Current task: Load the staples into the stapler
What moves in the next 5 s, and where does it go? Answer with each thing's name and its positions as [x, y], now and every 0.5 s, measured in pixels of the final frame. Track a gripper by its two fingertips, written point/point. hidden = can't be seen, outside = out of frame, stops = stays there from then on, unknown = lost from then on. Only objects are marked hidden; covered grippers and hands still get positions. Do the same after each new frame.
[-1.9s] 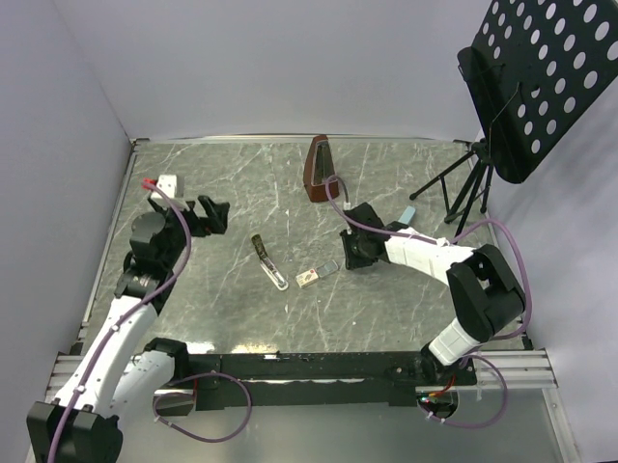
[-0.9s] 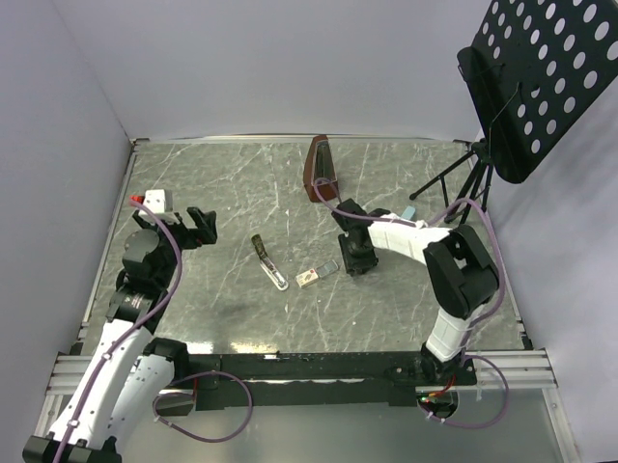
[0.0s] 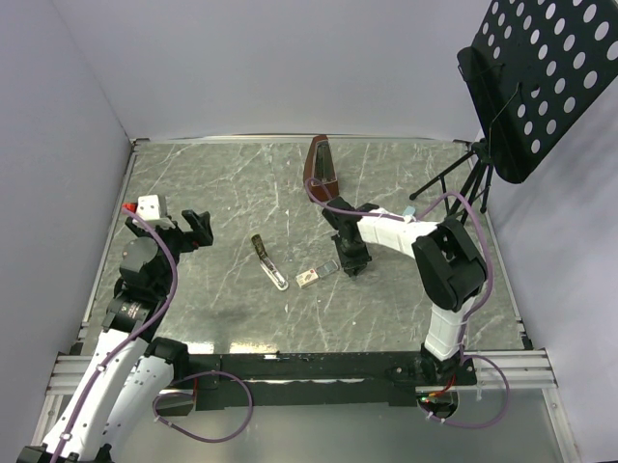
robot's left gripper: [170, 216]/[206, 212] [169, 217]/[205, 212] [157, 222]/[193, 212] stops
robot's right gripper: [351, 275]/[354, 274] [340, 259]/[343, 257] [285, 255]/[287, 253] [271, 264]/[273, 262] stops

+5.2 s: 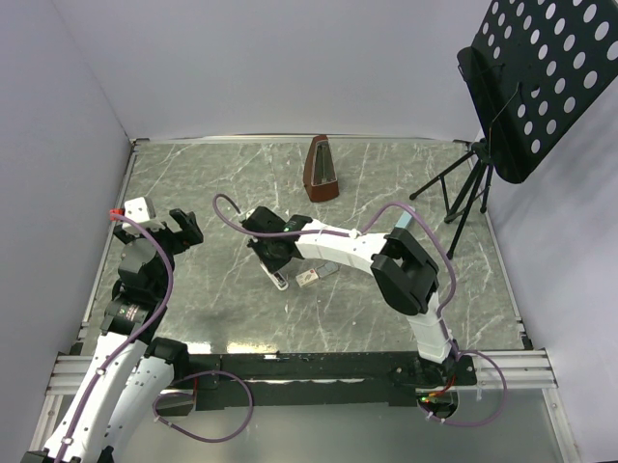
robot's right gripper: [271, 268]/[273, 267] [271, 269]/[273, 267] [271, 269]/[274, 268] [271, 270]/[274, 267] [270, 270]/[275, 267] [270, 272]/[277, 267] [270, 261]/[278, 256] [270, 265]/[278, 260] [272, 269]/[280, 264] [277, 274]/[285, 268] [287, 280]/[298, 272]

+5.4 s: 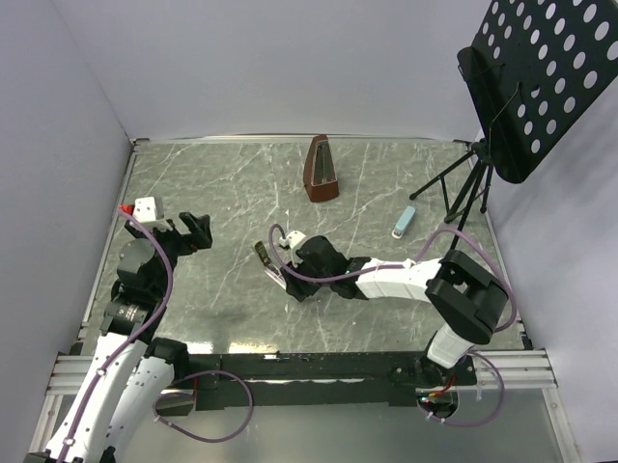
robot's left gripper: [171, 220]/[206, 216] [173, 220]/[208, 216] [186, 216]/[220, 218] [191, 214]/[224, 218] [190, 212]/[224, 217] [195, 209]/[226, 215] [214, 212]/[237, 230] [245, 226]/[253, 252] [257, 235]/[258, 260] [262, 249]/[262, 258] [274, 271]/[275, 280]
robot's right gripper: [287, 291]/[297, 280] [285, 288]/[292, 281] [284, 279]/[286, 276] [278, 273]/[282, 266] [277, 275]/[281, 268] [282, 272]/[283, 270] [290, 267]/[292, 264] [289, 269]/[291, 265] [286, 271]/[287, 267] [285, 275]/[286, 271] [287, 286]/[288, 282]

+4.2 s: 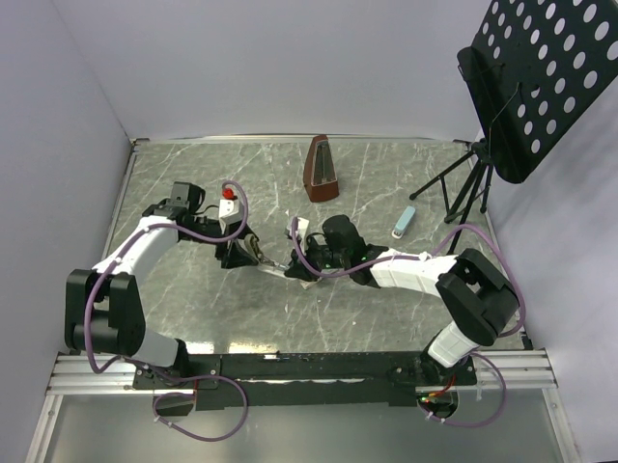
beige and white stapler: [269, 261] [271, 267] [273, 273] [274, 280] [274, 278] stops
robot's left gripper: [259, 240]/[258, 263] [266, 254]/[266, 263] [274, 271]/[276, 280] [265, 269]/[268, 278] [264, 269]/[267, 278] [266, 267]/[269, 276] [269, 263]/[274, 271] [274, 261]/[280, 269] [271, 264]/[285, 279] [268, 253]/[288, 268] [278, 254]/[283, 258]
robot's right gripper: [285, 272]/[286, 268] [287, 279]/[288, 275] [287, 285]/[288, 282] [281, 283]/[282, 279] [278, 283]/[281, 274] [287, 280]/[294, 263] [299, 262]/[311, 248] [312, 245]/[326, 237] stops

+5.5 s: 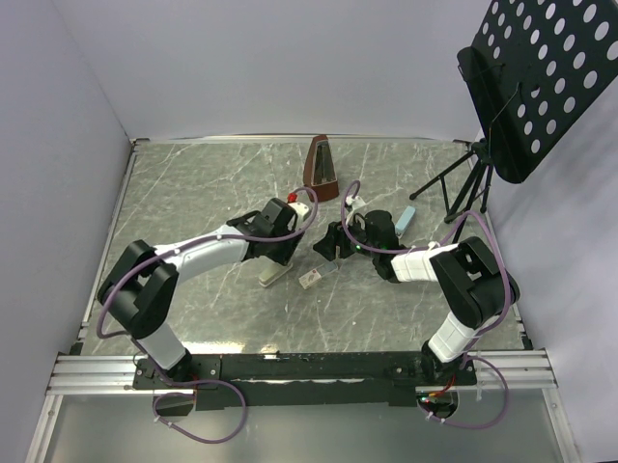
beige and white stapler: [275, 274] [275, 274] [275, 273] [225, 249] [210, 244] stops
light blue stapler: [404, 222] [404, 222] [404, 222] [404, 222] [404, 222] [404, 222] [404, 222] [373, 231] [331, 245] [288, 258] [280, 274]
robot's left gripper: [277, 250]/[289, 258] [271, 241]/[294, 256] [271, 263]/[283, 272] [226, 245]/[235, 248] [195, 237]/[222, 244] [175, 194]/[211, 195] [174, 216]/[211, 214] [172, 214]/[210, 213] [176, 214]/[214, 216] [186, 214]/[223, 221] [216, 220]/[246, 236]
robot's right gripper: [314, 245]/[328, 239] [314, 244]/[328, 237] [315, 243]/[329, 236] [315, 243]/[329, 236] [315, 242]/[330, 235] [332, 231]/[355, 227] [376, 213]/[405, 220] [396, 221]/[412, 230] [383, 223]/[392, 225] [289, 259]/[295, 252] [281, 281]/[286, 270]

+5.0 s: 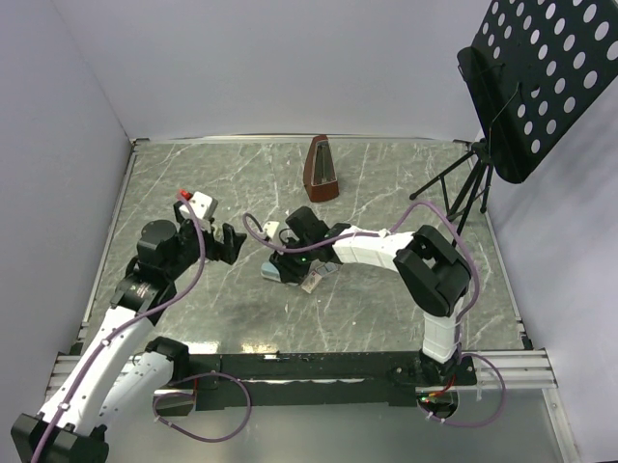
light blue stapler: [280, 274] [281, 275] [281, 275] [281, 275] [281, 273] [283, 263] [284, 254] [291, 246] [296, 244] stops
robot's left gripper: [214, 219]/[245, 235] [238, 223]/[262, 248] [280, 237]/[287, 270] [294, 256]/[293, 283] [296, 268]/[295, 284] [294, 268]/[294, 276] [293, 245]/[297, 253] [301, 238]/[306, 246] [306, 242]/[310, 250] [306, 240]/[310, 249] [287, 243]/[292, 252]
robot's right gripper: [282, 281]/[286, 271] [297, 268]/[313, 246] [326, 242]/[350, 232] [329, 233]/[354, 224] [328, 233]/[353, 224] [326, 237]/[349, 227] [314, 243]/[331, 233] [310, 247]/[319, 239] [309, 247]/[316, 241] [313, 244]/[313, 244] [327, 236]/[327, 236]

